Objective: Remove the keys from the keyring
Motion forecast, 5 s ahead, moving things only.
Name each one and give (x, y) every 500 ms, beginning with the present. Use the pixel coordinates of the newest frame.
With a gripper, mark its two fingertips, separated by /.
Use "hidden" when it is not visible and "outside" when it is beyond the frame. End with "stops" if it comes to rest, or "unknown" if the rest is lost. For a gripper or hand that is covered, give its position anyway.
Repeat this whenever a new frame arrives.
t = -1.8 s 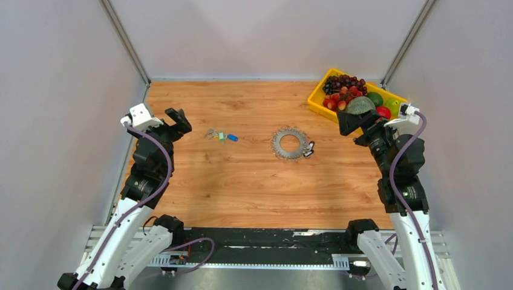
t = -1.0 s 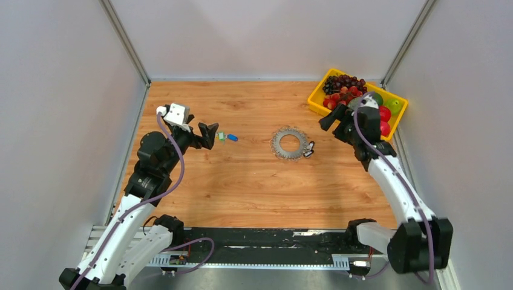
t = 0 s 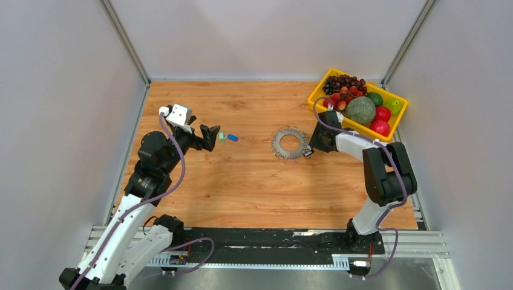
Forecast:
large metal keyring disc: (289, 143) (285, 143) (287, 141) (280, 155) (271, 161) (260, 153) (253, 160) (253, 164) (251, 159) (255, 159) (258, 149)
black-headed key: (309, 151) (305, 151) (303, 133) (285, 132) (268, 132) (256, 133) (251, 134) (250, 135) (248, 132) (248, 142) (251, 148)
robot's left gripper: (195, 117)/(218, 125) (195, 117)/(218, 126) (202, 119)/(224, 129) (238, 124)/(251, 136) (256, 126)/(259, 142) (257, 131)/(258, 141) (257, 138)/(257, 138) (256, 138)/(256, 138) (255, 138)/(255, 138) (242, 122)/(247, 130) (229, 128)/(237, 144)
robot's right gripper: (312, 144)/(318, 147) (307, 142)/(307, 142) (305, 128)/(305, 128) (283, 131)/(283, 131) (272, 125)/(272, 125) (254, 132)/(254, 132) (252, 137)/(261, 122) (258, 157)/(267, 140) (252, 157)/(254, 154) (262, 159)/(263, 158) (268, 151)/(268, 149)

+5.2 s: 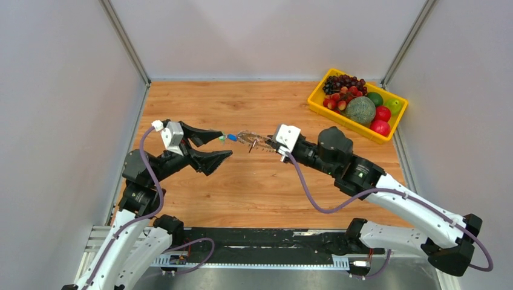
large metal keyring disc: (256, 141) (245, 138) (239, 125) (238, 115) (237, 123) (236, 145) (245, 160) (254, 165) (246, 151) (258, 171) (263, 176)
black-headed key: (252, 147) (245, 156) (236, 143) (230, 136) (229, 133) (228, 133) hidden hidden hidden hidden hidden
robot's left gripper: (222, 132)/(232, 149) (225, 142)/(234, 162) (226, 141)/(235, 165) (229, 125)/(241, 142) (235, 129)/(235, 129) (232, 135)/(232, 135) (243, 150)/(243, 150) (243, 143)/(243, 143) (252, 141)/(252, 141) (256, 149)/(256, 149) (258, 150)/(258, 150)
robot's right gripper: (267, 140)/(267, 139) (257, 135)/(257, 134) (247, 119)/(248, 118) (242, 113)/(243, 111) (245, 110)/(245, 109) (249, 142)/(253, 125) (265, 171)/(275, 142) (279, 146)/(298, 133) (282, 152)/(294, 142) (267, 168)/(271, 159) (267, 164)/(270, 157)

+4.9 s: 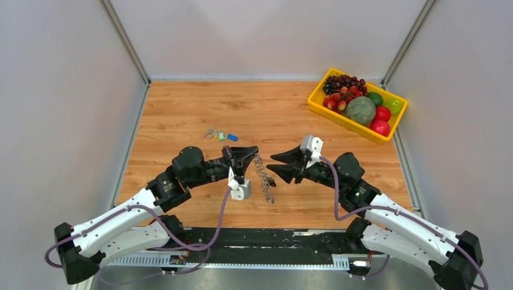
large metal keyring disc: (264, 178) (256, 164) (261, 178) (261, 178) (265, 178) (262, 176) (264, 180) (267, 179) (269, 184) (270, 178) (276, 169)
robot's left gripper: (258, 150)/(258, 150) (259, 151)/(259, 151) (260, 153)/(260, 153) (260, 153)/(260, 153) (262, 153)/(262, 153) (263, 155)/(263, 155) (264, 157)/(264, 157) (264, 158)/(264, 158) (260, 148)/(260, 148) (256, 129)/(256, 129) (243, 122)/(243, 122)
robot's right gripper: (267, 165)/(270, 156) (264, 163)/(266, 159) (256, 167)/(257, 162) (255, 162)/(255, 162) (261, 167)/(261, 167) (261, 171)/(261, 171) (261, 174)/(261, 174) (263, 171)/(263, 171) (270, 176)/(270, 176) (273, 171)/(273, 171) (278, 160)/(278, 160)

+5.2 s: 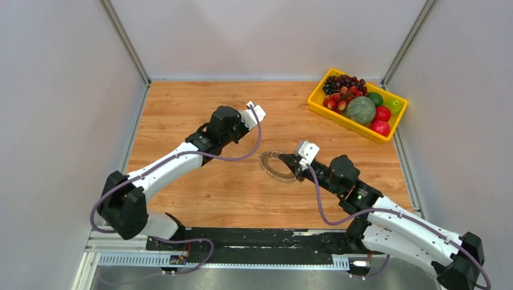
large metal keyring disc: (279, 166) (288, 155) (293, 146) (301, 140) (313, 137) (319, 135) (319, 135) (314, 135) (301, 147) (296, 161) (296, 164)
robot's left gripper: (242, 124)/(242, 124) (217, 118)/(234, 126) (212, 110)/(233, 117) (213, 100)/(235, 106) (213, 100)/(235, 105) (207, 95)/(230, 96) (221, 95)/(243, 100) (228, 98)/(249, 104) (247, 111)/(266, 121) (271, 137)/(285, 153) (276, 137)/(290, 149)
robot's right gripper: (280, 156)/(280, 156) (289, 141)/(289, 141) (294, 134)/(294, 134) (300, 128)/(300, 128) (307, 118)/(329, 119) (332, 102)/(355, 111) (331, 128)/(344, 137) (329, 145)/(332, 148) (309, 155)/(309, 155) (311, 147)/(311, 147) (315, 148)/(324, 154)

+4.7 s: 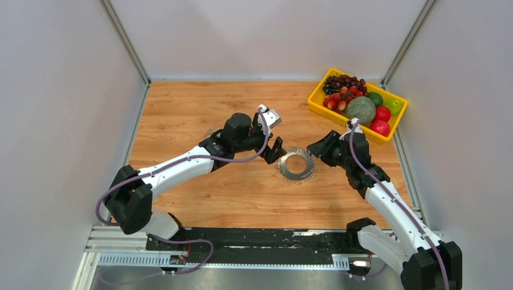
large metal keyring disc: (296, 164) (296, 164) (296, 164) (296, 164) (297, 164) (289, 161) (284, 154) (283, 152) (279, 154) (276, 157) (283, 144)
robot's left gripper: (273, 136)/(286, 153) (273, 144)/(285, 153) (270, 148)/(281, 151) (277, 153)/(284, 154) (284, 151)/(284, 151) (280, 141)/(280, 141) (282, 136)/(282, 136) (282, 131)/(282, 131) (280, 135)/(280, 135) (275, 133)/(276, 135) (257, 127)/(271, 149)
robot's right gripper: (309, 146)/(315, 151) (320, 147)/(329, 153) (321, 148)/(330, 154) (322, 148)/(331, 154) (322, 148)/(331, 154) (312, 154)/(328, 159) (300, 167)/(314, 163) (297, 158)/(308, 145) (288, 156)/(293, 148) (287, 153)/(287, 153) (297, 143)/(297, 143)

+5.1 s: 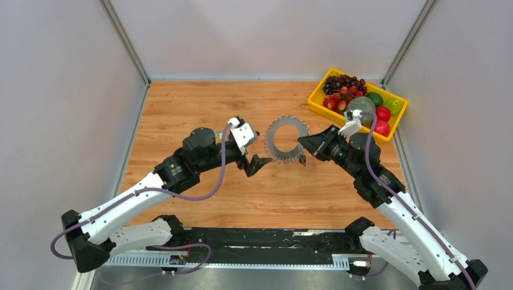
large metal keyring disc: (286, 139) (285, 137) (284, 139) (277, 136) (270, 135) (276, 165) (280, 173) (281, 156) (287, 128) (277, 114) (273, 110)
robot's left gripper: (259, 134)/(272, 158) (266, 134)/(274, 160) (279, 145)/(281, 155) (279, 145)/(279, 145) (265, 141)/(265, 141) (268, 172)/(268, 172) (268, 176)/(268, 176) (266, 148)/(265, 177) (255, 129)/(266, 149) (257, 119)/(269, 138) (271, 126)/(281, 145)
robot's right gripper: (300, 139)/(300, 139) (299, 137)/(300, 137) (297, 138)/(297, 139) (300, 132)/(309, 146) (308, 147)/(327, 140) (293, 168)/(299, 153) (290, 177)/(290, 173) (296, 160)/(296, 160) (296, 133)/(296, 133) (285, 122)/(285, 121) (280, 117)/(280, 117)

